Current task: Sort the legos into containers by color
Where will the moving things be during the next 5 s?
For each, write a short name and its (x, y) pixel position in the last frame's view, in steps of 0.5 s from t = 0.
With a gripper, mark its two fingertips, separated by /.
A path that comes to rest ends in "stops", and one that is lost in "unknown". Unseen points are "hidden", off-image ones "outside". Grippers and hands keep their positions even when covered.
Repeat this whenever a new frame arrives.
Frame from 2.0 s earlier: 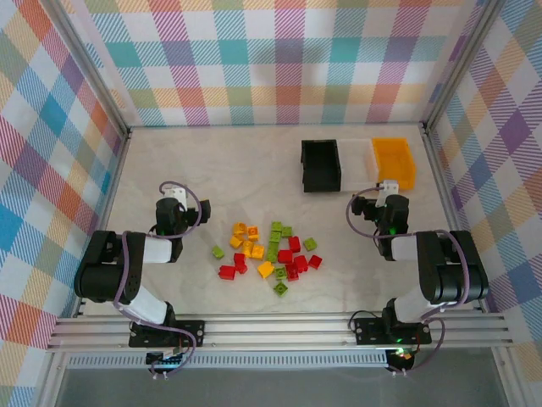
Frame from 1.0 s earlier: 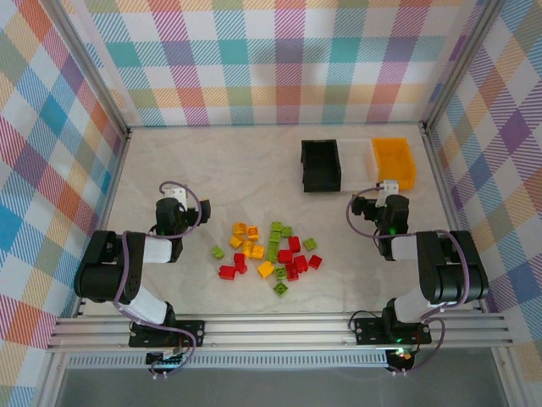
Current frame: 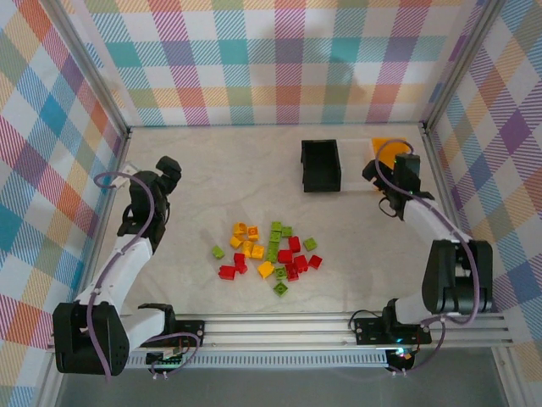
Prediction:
black bin: (321, 165) (321, 165) (319, 155) (287, 167) (248, 184) (240, 189) stops
white bin: (357, 165) (357, 165) (354, 162) (323, 172) (286, 185) (278, 189) stops
orange bin: (394, 164) (394, 164) (390, 169) (360, 177) (324, 186) (317, 187) stops
robot's left gripper: (149, 185)/(166, 161) (176, 190)/(191, 169) (192, 199)/(208, 182) (189, 204)/(206, 186) (185, 214)/(204, 196) (185, 218)/(205, 201) (186, 218)/(206, 201) (194, 222)/(214, 207) (194, 231)/(214, 215) (194, 234)/(214, 218) (194, 236)/(215, 220)
robot's right gripper: (371, 169)/(393, 185) (366, 158)/(387, 167) (367, 166)/(375, 168) (331, 173)/(335, 173) (296, 190)/(301, 190) (294, 191)/(300, 191) (286, 191)/(302, 191) (290, 208)/(313, 209) (302, 242)/(322, 243) (308, 244)/(324, 244) (311, 239)/(331, 240)

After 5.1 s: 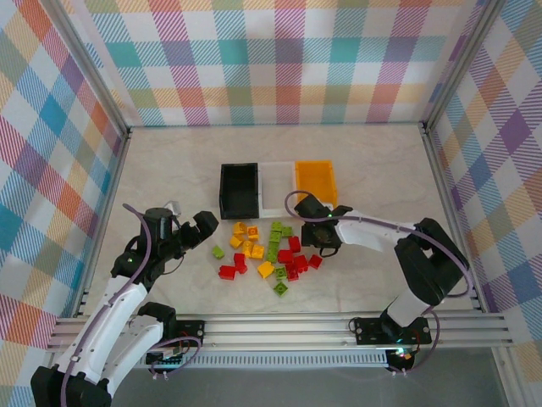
green lego brick: (218, 252) (218, 252) (218, 252) (218, 252) hidden hidden hidden (308, 191) hidden (305, 184) (305, 184)
robot's left gripper: (194, 236)/(215, 220) (192, 237)/(213, 220) (185, 241)/(206, 222) (200, 251)/(221, 241) (208, 254)/(224, 247) (214, 250)/(220, 248) (272, 193)/(278, 192) (305, 174)/(316, 173) (280, 188)/(309, 186) (218, 228)/(247, 222) (197, 233)/(227, 225)
robot's right gripper: (309, 238)/(328, 239) (314, 237)/(322, 237) (314, 181)/(322, 183) (303, 171)/(323, 174) (306, 188)/(326, 191) (309, 188)/(329, 191) (324, 212)/(344, 216) (330, 218)/(350, 223) (314, 241)/(335, 244) (313, 252)/(331, 259) (308, 258)/(322, 263)

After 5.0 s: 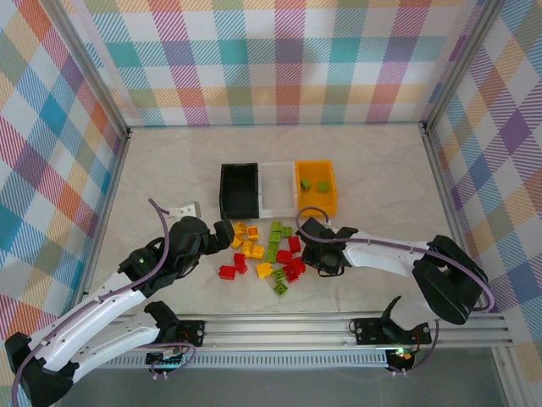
red lego brick: (227, 272) (227, 272) (227, 272) (227, 272) hidden hidden hidden hidden hidden hidden (279, 189)
robot's left gripper: (197, 233)/(227, 225) (193, 235)/(224, 228) (194, 244)/(225, 237) (201, 256)/(229, 251) (204, 276)/(231, 274) (212, 275)/(234, 275) (219, 272)/(231, 272) (246, 221)/(259, 221) (274, 184)/(286, 184) (263, 183)/(293, 183) (226, 228)/(255, 224)
robot's right gripper: (308, 258)/(322, 263) (313, 249)/(321, 251) (274, 188)/(283, 189) (271, 187)/(291, 188) (281, 206)/(301, 207) (282, 204)/(302, 205) (285, 205)/(305, 207) (299, 217)/(319, 220) (306, 233)/(327, 236) (294, 237)/(314, 240) (286, 239)/(303, 240)

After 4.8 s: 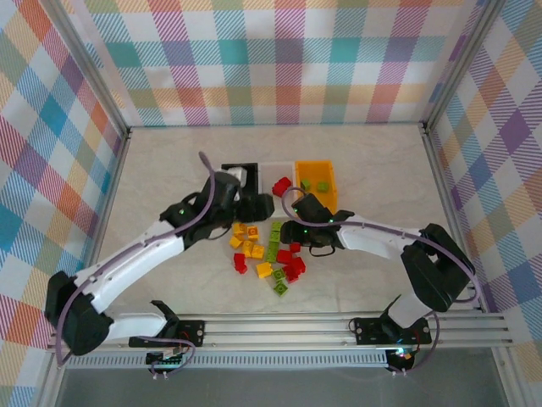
red lego brick: (294, 244) hidden hidden hidden (273, 202) (273, 202) hidden hidden hidden hidden (271, 203)
red lego brick: (240, 267) (240, 267) (240, 267) (240, 267) (240, 267) hidden hidden hidden hidden hidden (271, 196)
robot's left gripper: (240, 205)/(270, 203) (218, 235)/(246, 229) (212, 244)/(240, 238) (210, 249)/(238, 243) (214, 254)/(242, 250) (229, 266)/(252, 268) (233, 265)/(245, 266) (233, 249)/(243, 250) (271, 185)/(281, 185) (260, 187)/(284, 188) (242, 229)/(267, 231)
robot's right gripper: (285, 236)/(303, 238) (294, 242)/(303, 243) (292, 217)/(301, 217) (274, 182)/(286, 183) (273, 181)/(293, 182) (288, 207)/(307, 210) (290, 206)/(310, 209) (295, 211)/(314, 214) (306, 223)/(326, 227) stops

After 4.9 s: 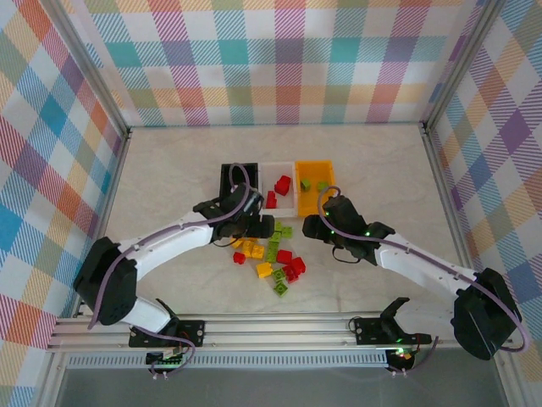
robot's left gripper: (241, 224)/(268, 226) (246, 232)/(264, 234) (249, 230)/(258, 231) (237, 185)/(245, 184) (230, 181)/(254, 178) (245, 239)/(269, 243) (250, 249)/(267, 253) (252, 250)/(262, 253) (243, 214)/(252, 215) (233, 187)/(247, 186) (217, 190)/(246, 184)
robot's right gripper: (308, 225)/(328, 229) (309, 222)/(329, 227) (310, 223)/(330, 228) (310, 223)/(330, 227) (311, 223)/(332, 228) (309, 226)/(330, 231) (310, 226)/(330, 231) (311, 225)/(331, 230) (311, 226)/(331, 230) (310, 227)/(331, 231) (270, 249)/(290, 244)

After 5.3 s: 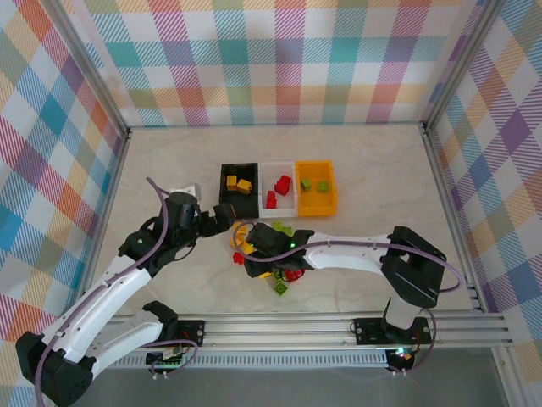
red lego brick: (239, 258) hidden hidden hidden (239, 258) (239, 258) (239, 258) hidden hidden hidden (279, 198)
yellow lego brick: (264, 270) hidden hidden hidden hidden hidden (245, 197) stops
robot's left gripper: (200, 219)/(229, 211) (196, 226)/(225, 217) (193, 225)/(222, 217) (191, 226)/(220, 217) (185, 229)/(215, 219) (191, 234)/(220, 226) (205, 236)/(233, 230) (230, 256)/(252, 258) (232, 257)/(243, 258) (251, 231)/(261, 232) (272, 191)/(283, 192)
robot's right gripper: (252, 265)/(270, 257) (249, 273)/(264, 265) (247, 278)/(266, 267) (254, 278)/(265, 272) (240, 213)/(252, 210) (231, 186)/(247, 184) (244, 192)/(265, 190) (277, 230)/(298, 230) (280, 224)/(301, 225) (289, 226)/(311, 227) (304, 239)/(326, 242)

